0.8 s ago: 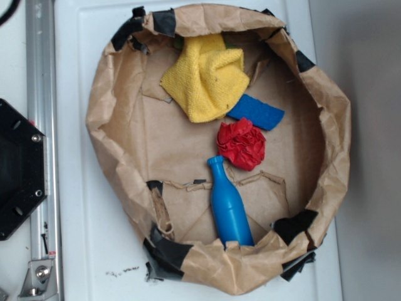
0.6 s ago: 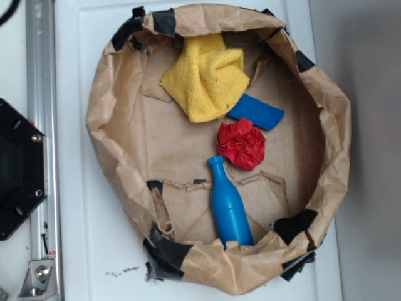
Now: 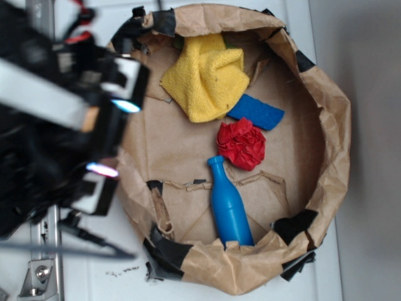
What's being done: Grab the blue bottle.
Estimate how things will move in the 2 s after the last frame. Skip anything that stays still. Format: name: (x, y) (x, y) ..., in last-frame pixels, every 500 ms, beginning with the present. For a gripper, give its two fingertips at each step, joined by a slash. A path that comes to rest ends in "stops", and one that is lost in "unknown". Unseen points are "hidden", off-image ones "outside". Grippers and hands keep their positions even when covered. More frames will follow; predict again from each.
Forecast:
red crumpled paper: (241, 144) (241, 144) (239, 140) (236, 136) (234, 133)
robot gripper: (128, 105)/(105, 171) (222, 117)/(202, 154) (216, 138)/(212, 155) (210, 158)/(221, 156) (204, 179)/(231, 157)

